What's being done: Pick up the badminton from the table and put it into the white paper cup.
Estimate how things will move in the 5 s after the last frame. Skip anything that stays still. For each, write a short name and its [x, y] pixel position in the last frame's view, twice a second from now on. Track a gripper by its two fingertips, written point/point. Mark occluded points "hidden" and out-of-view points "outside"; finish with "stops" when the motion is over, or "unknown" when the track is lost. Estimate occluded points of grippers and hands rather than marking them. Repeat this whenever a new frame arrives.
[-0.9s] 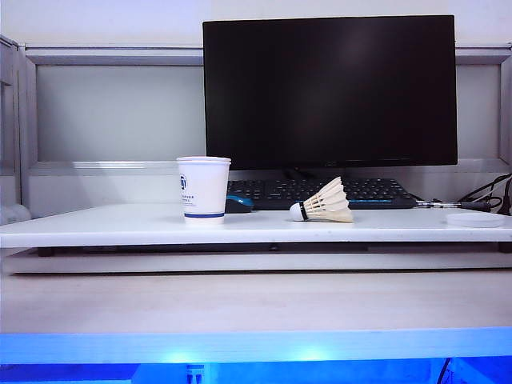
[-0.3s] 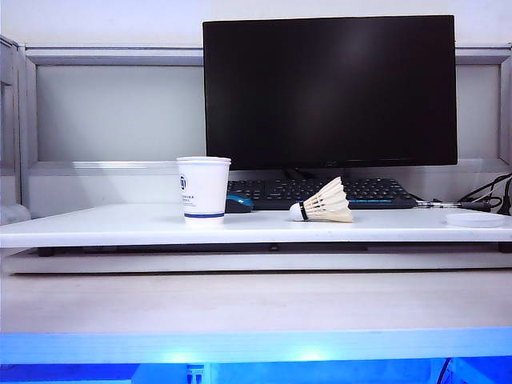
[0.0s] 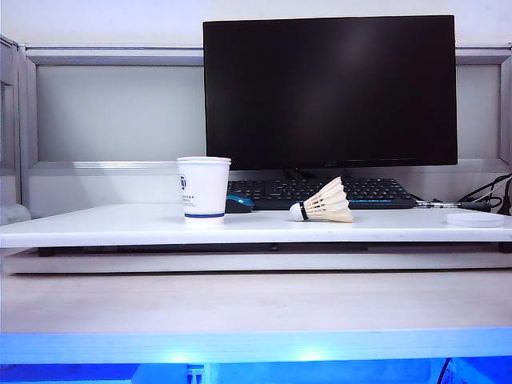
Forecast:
white feather shuttlecock: [324, 203] [324, 203] [324, 203] [324, 203] [324, 203] [324, 203] [325, 204] [315, 192] [294, 132] [262, 142] [227, 168]
robot's right gripper: outside outside outside outside [348, 71]/[394, 114] [321, 144]/[365, 176] [325, 183]/[344, 196] [322, 173]/[323, 174] [303, 108]/[305, 109] [247, 82]/[248, 83] [240, 100]/[242, 101]

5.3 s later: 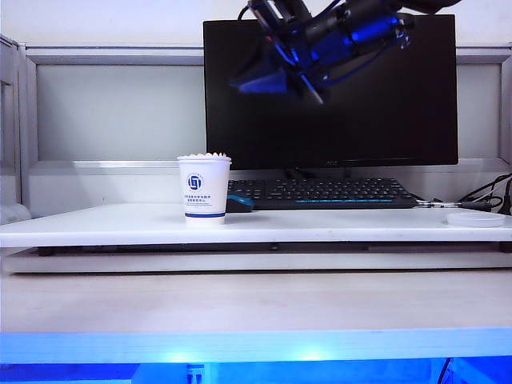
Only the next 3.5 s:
robot's right gripper: [225, 78]/[239, 93] [263, 42]/[264, 42] [351, 19]/[353, 19] [436, 12]/[437, 13] [489, 76]/[491, 76] outside outside outside

